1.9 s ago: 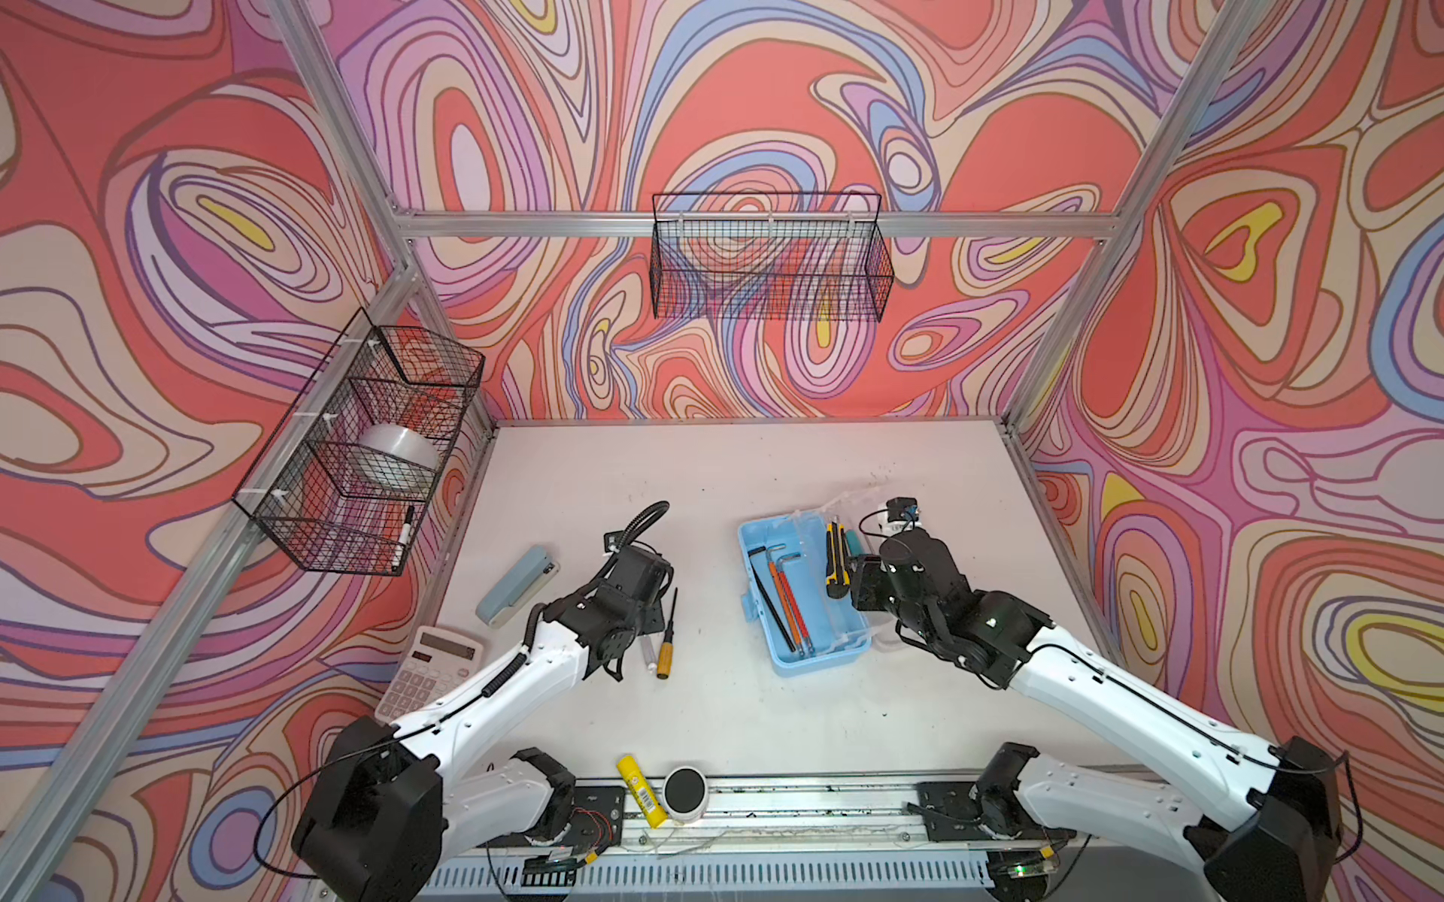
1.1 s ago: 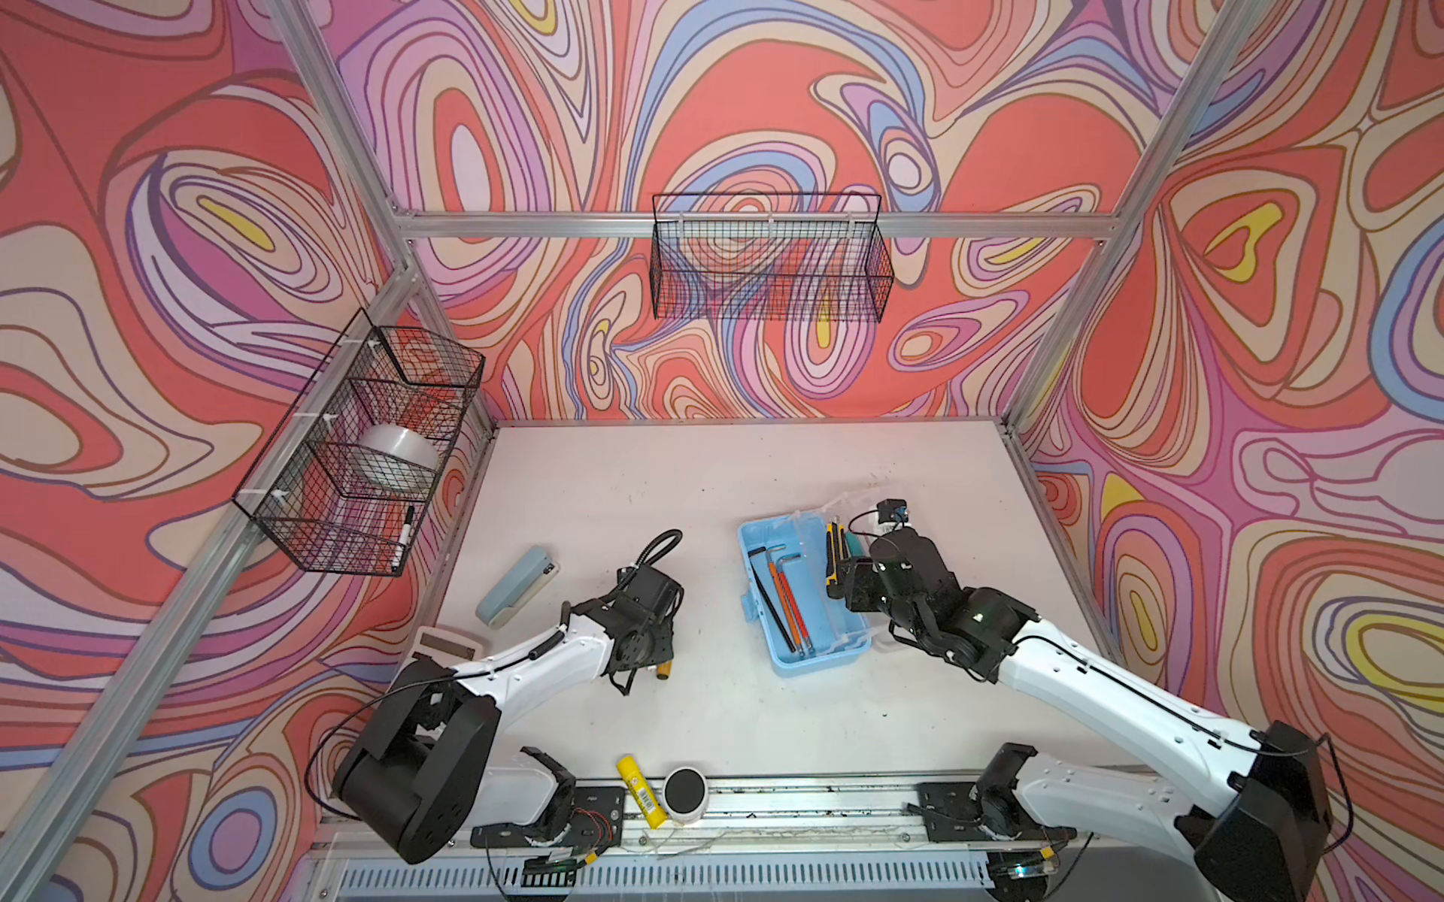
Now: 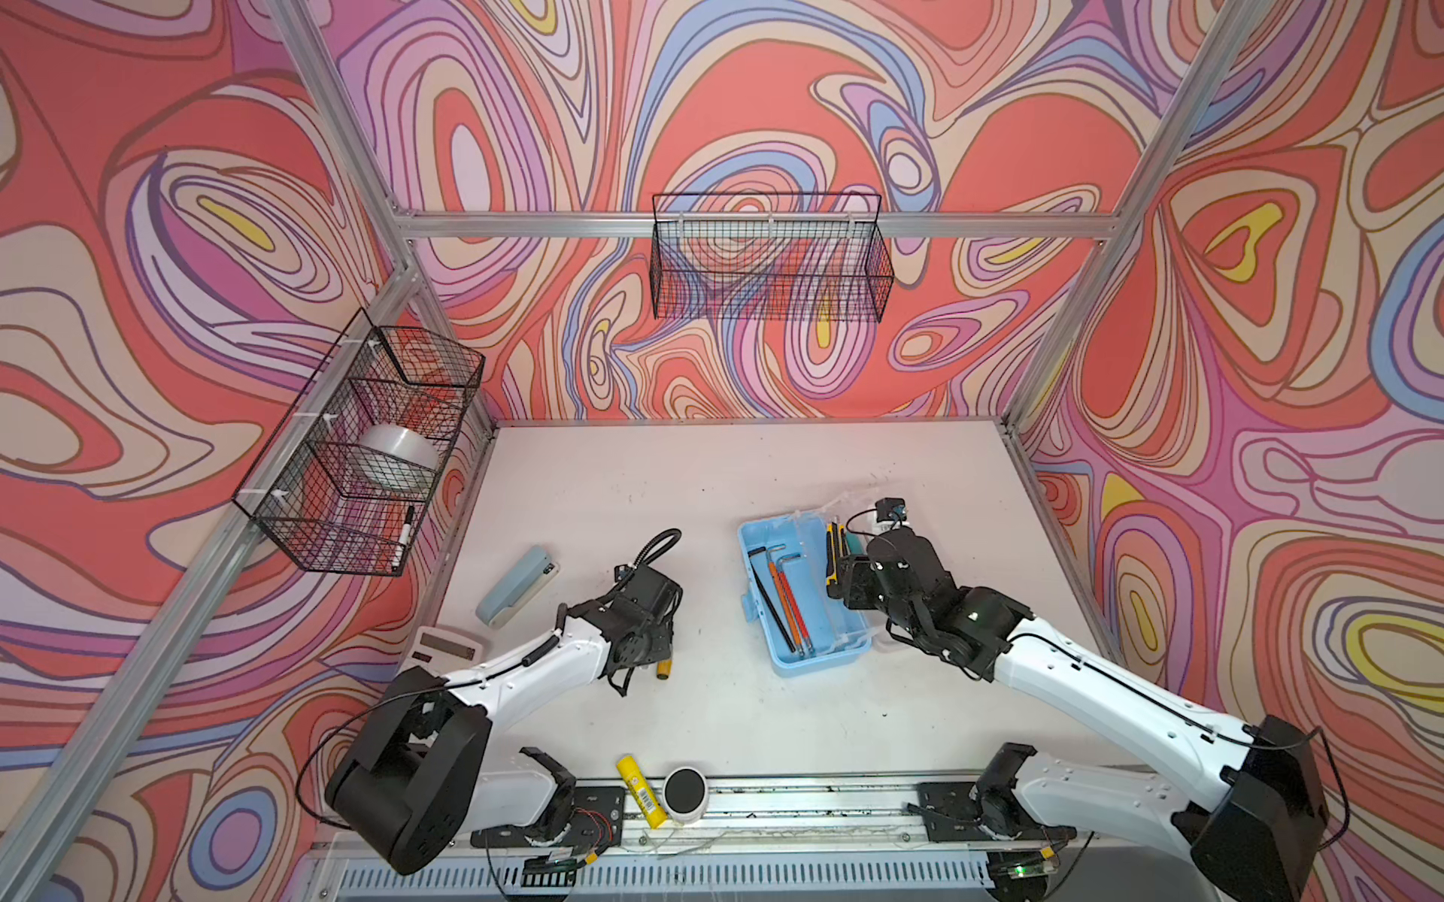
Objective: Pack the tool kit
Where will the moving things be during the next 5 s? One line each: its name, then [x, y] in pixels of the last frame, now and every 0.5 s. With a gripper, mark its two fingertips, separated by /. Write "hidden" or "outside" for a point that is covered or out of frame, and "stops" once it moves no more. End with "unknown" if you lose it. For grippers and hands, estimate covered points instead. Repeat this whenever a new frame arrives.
clear-handled screwdriver: hidden [718, 548] [833, 510] [894, 514] [902, 516] [918, 534] hidden hidden hidden hidden [918, 537]
robot's left gripper: [638, 644]/[646, 642] [717, 574]/[725, 572] [845, 531]/[851, 530] [901, 540]/[907, 537] [910, 536]/[916, 533] [911, 545]/[925, 537] [869, 531]/[894, 524] [705, 577]/[748, 580] [667, 626]/[705, 627] [658, 640]/[688, 639] [659, 651]/[679, 650]
robot's right gripper: [840, 562]/[862, 562] [869, 536]/[891, 537] [931, 530]/[953, 535] [939, 531]/[961, 535] [948, 532]/[970, 536] [947, 533]/[969, 538] [905, 533]/[926, 536] [840, 544]/[872, 544] [876, 545]/[906, 548] stops

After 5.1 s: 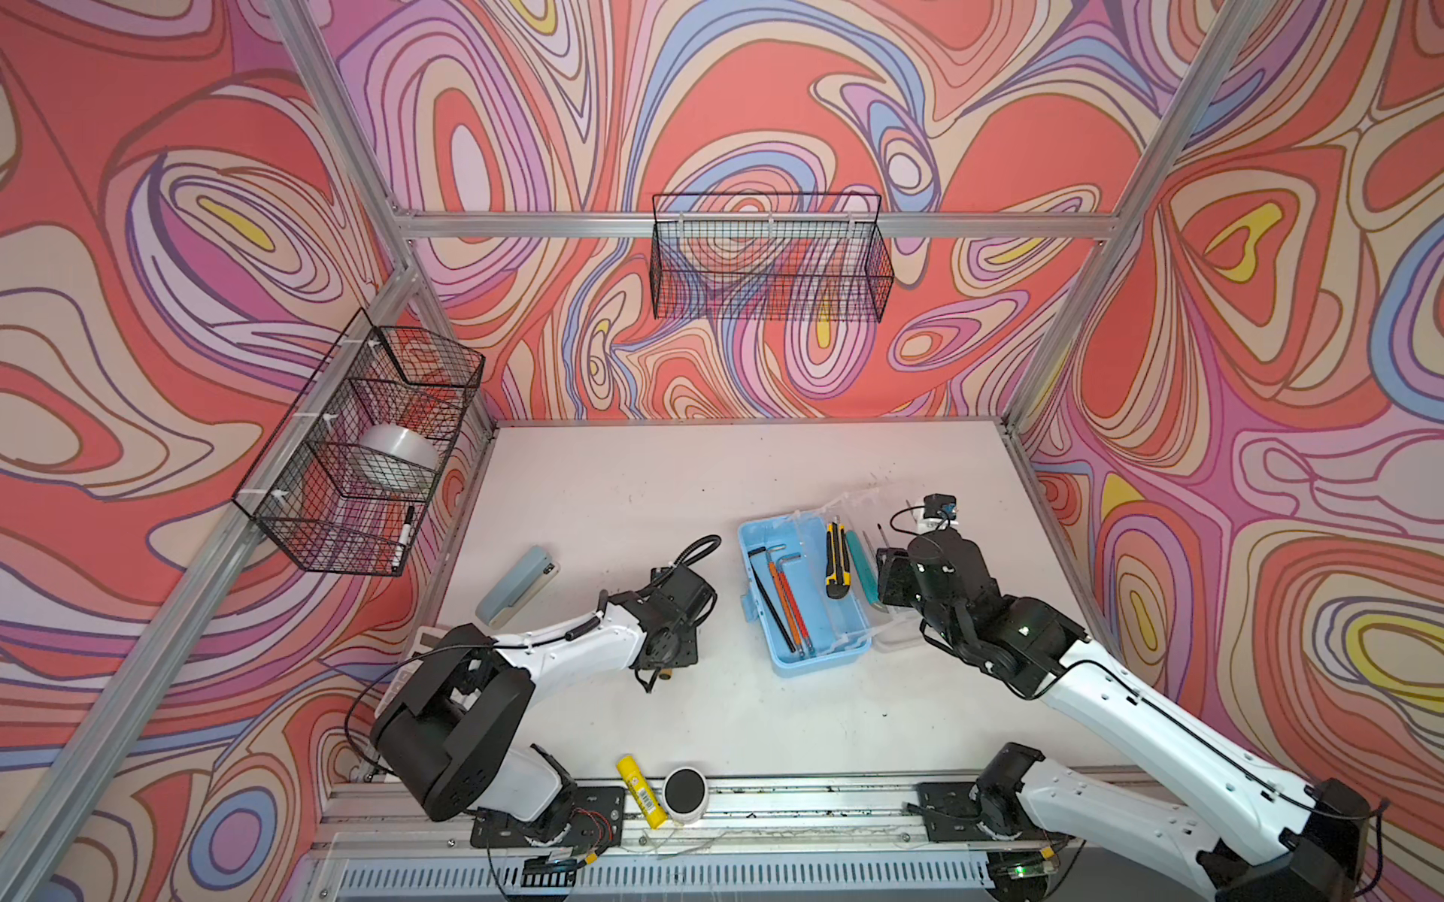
orange-handled screwdriver: [668, 638] [672, 638] [722, 577] [851, 512] [890, 525] [908, 520] [914, 529] [914, 546] hidden hidden hidden
robot's left gripper: [661, 650]/[679, 649] [666, 649]/[676, 648] [723, 602]/[732, 600] [855, 535]/[864, 532] [900, 551]/[907, 547] [914, 537]/[921, 532] [917, 546]/[924, 541] [912, 552]/[926, 543] [815, 515]/[851, 510] [723, 520]/[758, 518] [731, 545]/[748, 543]
robot's right gripper: [880, 552]/[905, 555] [881, 555]/[906, 558] [894, 545]/[916, 550] [927, 516]/[951, 521] [933, 517]/[957, 522] [936, 517]/[960, 522] [936, 518]/[960, 523] [933, 519]/[959, 524] [914, 514]/[955, 520] [863, 507]/[902, 509] [859, 490]/[895, 491]

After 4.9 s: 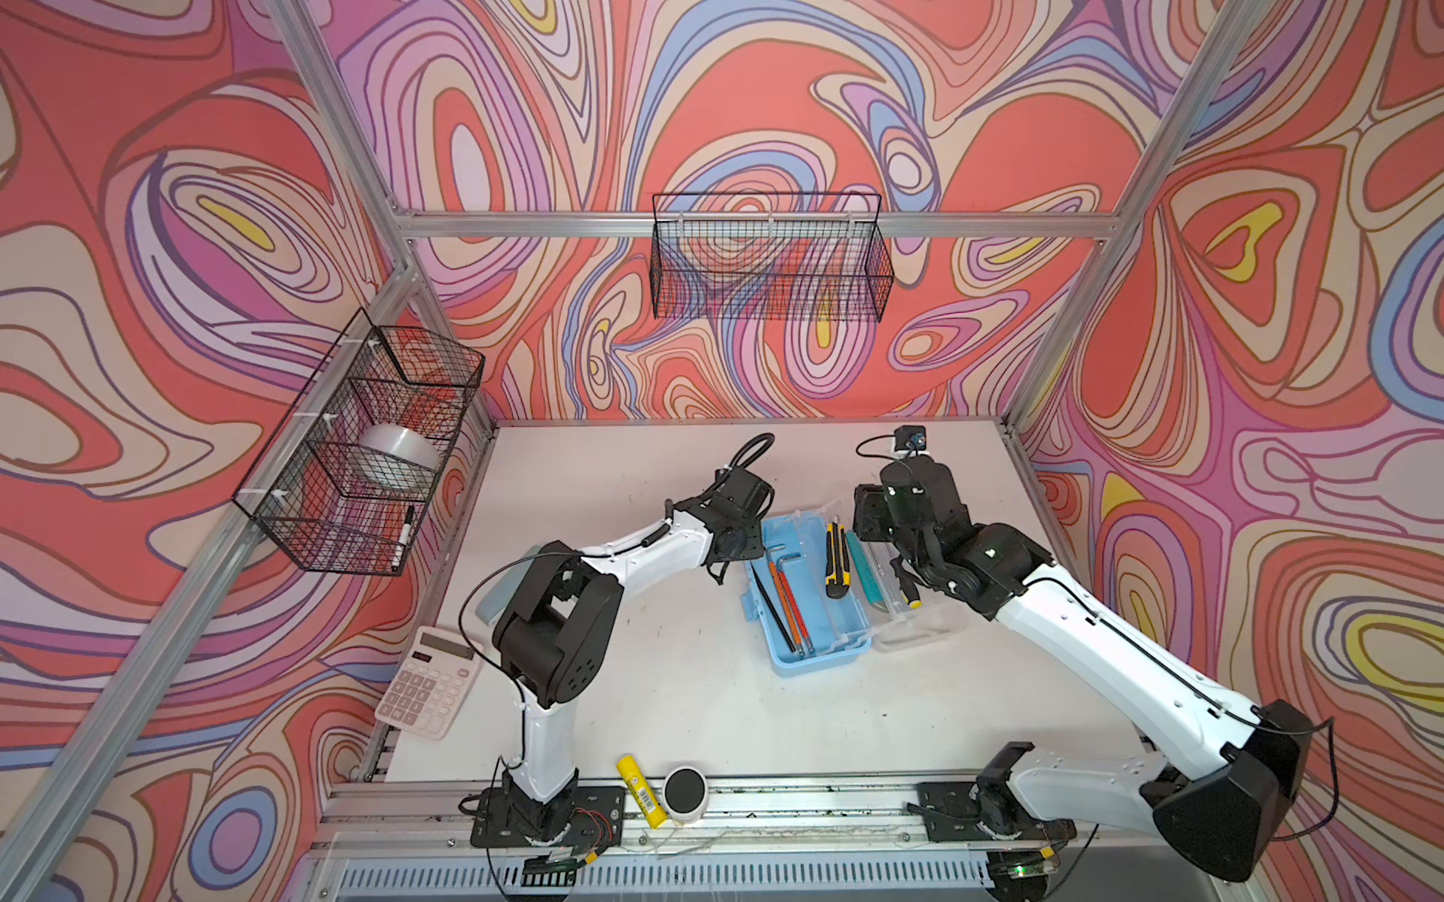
clear-handled screwdriver: hidden hidden [905, 534] [891, 528] [891, 528] [891, 528] [894, 522] [884, 504] [853, 503] [837, 505] hidden
orange-handled screwdriver: hidden [914, 543] [898, 541] [884, 534] [884, 534] [884, 534] [886, 527] [877, 512] [844, 512] [825, 520] [819, 532]
blue toolbox with clear lid: [839, 580] [839, 575] [828, 566] [817, 561] [817, 561] [817, 561] [818, 554] [821, 545] [805, 543] [795, 547] [792, 555]
robot's left gripper: [728, 543]/[750, 541] [731, 534]/[743, 531] [721, 516]/[733, 512] [709, 518]/[720, 514] [709, 516]/[721, 512] [711, 518]/[721, 514] [720, 515]/[721, 514] [732, 519]/[734, 518] stops
robot's right gripper: [858, 491]/[895, 492] [882, 491]/[912, 498] [934, 504]/[959, 517] [955, 549]/[976, 565] [928, 590]/[942, 602] [913, 606]/[924, 615] [912, 603]/[912, 603] [938, 556]/[939, 557] [907, 545]/[909, 545] [840, 517]/[851, 519] [809, 516]/[825, 518]

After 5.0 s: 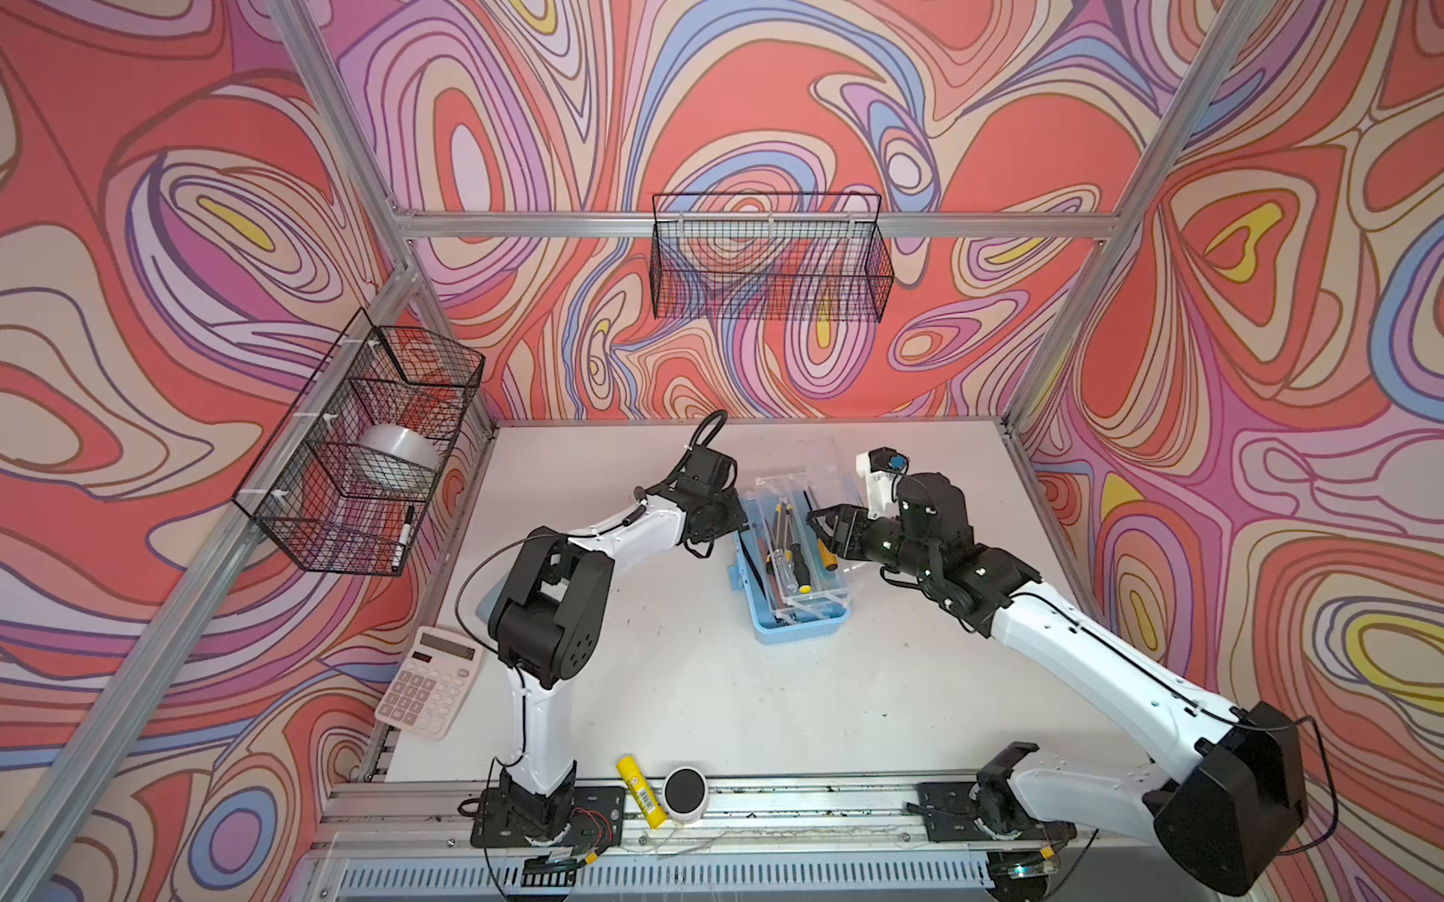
robot's left gripper: [727, 520]/[738, 515] [703, 488]/[724, 478] [689, 514]/[717, 503] [666, 515]/[717, 505] [648, 524]/[699, 514] [650, 584]/[703, 583] [667, 597]/[718, 602] [681, 614]/[730, 623] [690, 600]/[735, 609] [698, 593]/[743, 604] [700, 581]/[744, 592]
robot's right gripper: [809, 516]/[825, 518] [782, 518]/[798, 520] [762, 488]/[777, 488] [762, 506]/[779, 505] [775, 533]/[793, 532] [791, 533]/[815, 532] [807, 549]/[830, 549] stops

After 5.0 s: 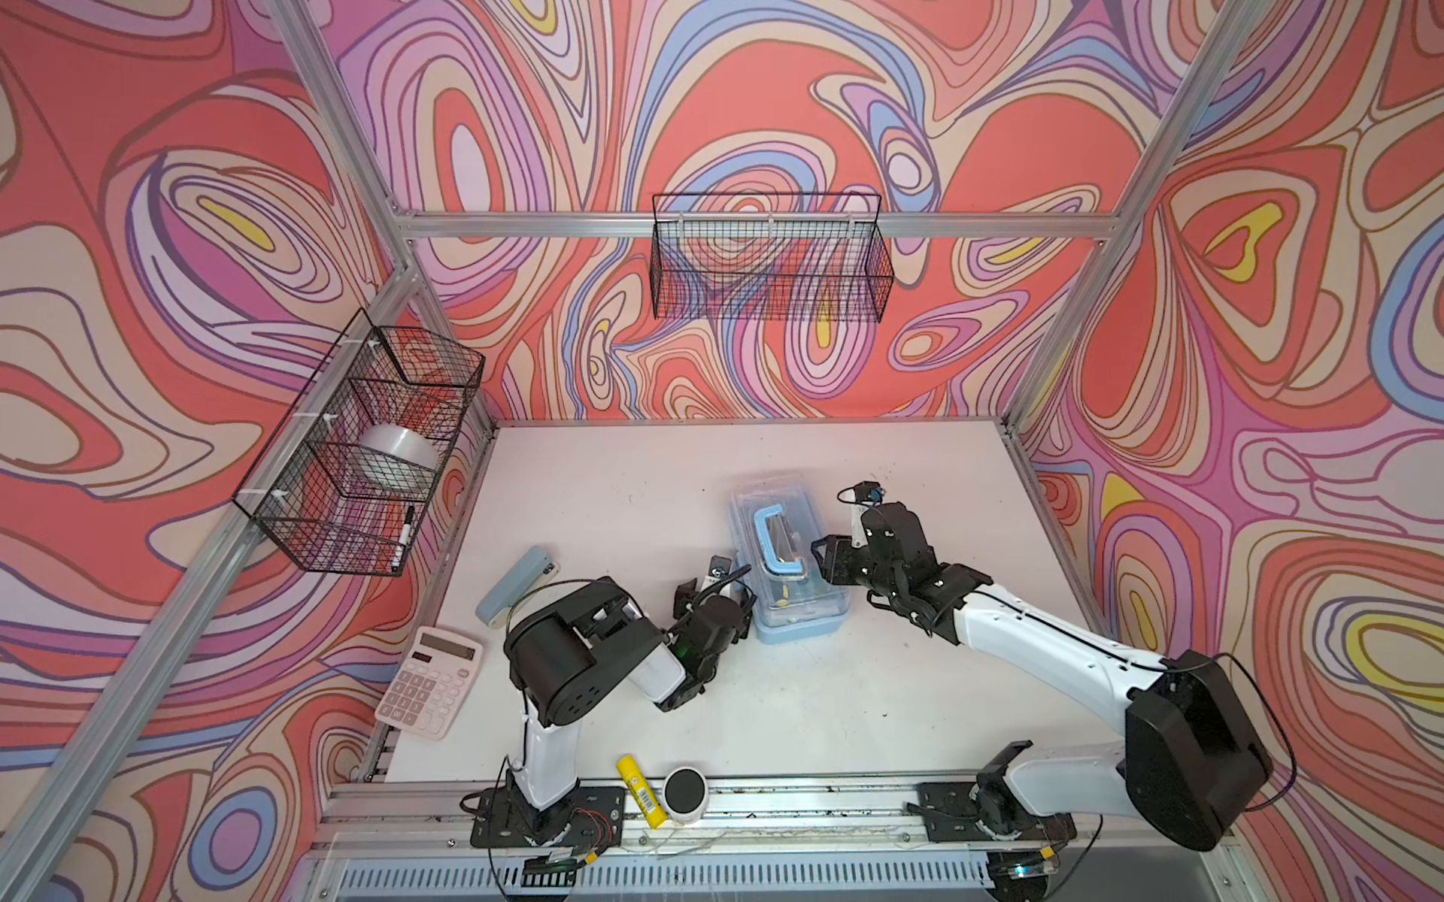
robot's left gripper: [700, 581]/[744, 592] [694, 576]/[737, 586] [677, 575]/[723, 583] [677, 567]/[723, 572] [672, 561]/[718, 561] [671, 575]/[705, 565] [692, 569]/[720, 559] [699, 563]/[722, 553] [712, 553]/[727, 544] stops

